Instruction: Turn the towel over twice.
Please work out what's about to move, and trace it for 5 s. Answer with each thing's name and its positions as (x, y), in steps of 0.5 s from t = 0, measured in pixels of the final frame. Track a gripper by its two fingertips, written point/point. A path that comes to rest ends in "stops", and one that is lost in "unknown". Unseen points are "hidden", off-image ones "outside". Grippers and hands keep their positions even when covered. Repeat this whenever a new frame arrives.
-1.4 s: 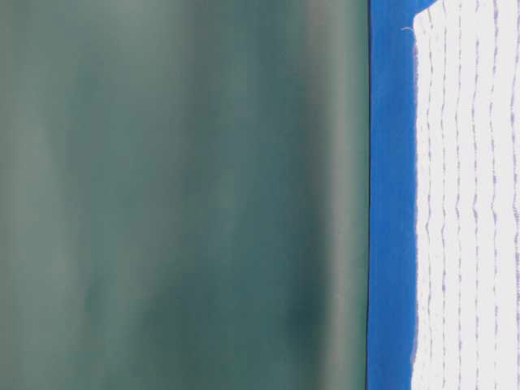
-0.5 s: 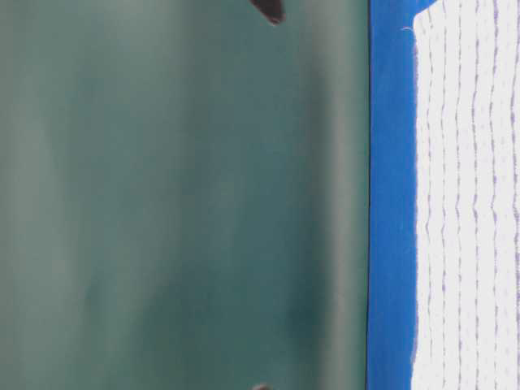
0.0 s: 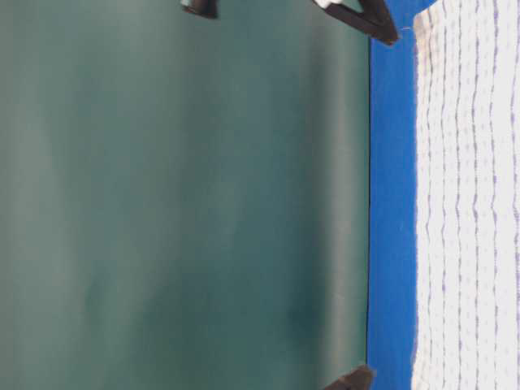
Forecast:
white towel with blue stripes: (470, 197) (460, 198) (450, 199) (412, 200) (334, 201) (275, 192) (304, 189) (387, 192) (439, 192) (459, 193) (466, 196)
left gripper: (373, 373)/(364, 367) (369, 367)/(361, 362) (364, 362)/(358, 357) (318, 352)/(313, 347) (220, 340)/(214, 336) (170, 349)/(164, 344) (211, 365)/(205, 358) outside outside outside outside
right gripper: (391, 44)/(398, 37) (385, 45)/(392, 39) (380, 46)/(386, 40) (332, 53)/(337, 47) (228, 61)/(233, 56) (160, 40)/(165, 34) (180, 9)/(185, 5) outside outside outside outside

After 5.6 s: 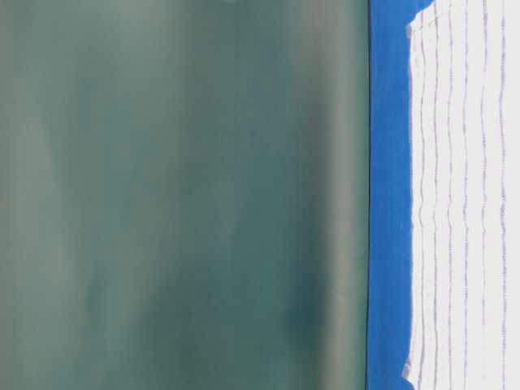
white towel with blue stripes: (467, 196) (467, 196) (467, 196) (467, 196) (467, 196) (467, 197) (430, 201) (366, 198) (301, 190) (354, 189) (440, 194)
left gripper: outside outside outside outside (413, 370)/(406, 362) (402, 371)/(395, 363) (325, 365)/(320, 359) (244, 368)/(238, 363) (183, 379)/(177, 374) outside outside
right gripper: outside outside outside outside (419, 43)/(424, 35) (413, 41)/(419, 34) (349, 51)/(355, 45) (264, 43)/(270, 38) (186, 20)/(193, 16) outside outside

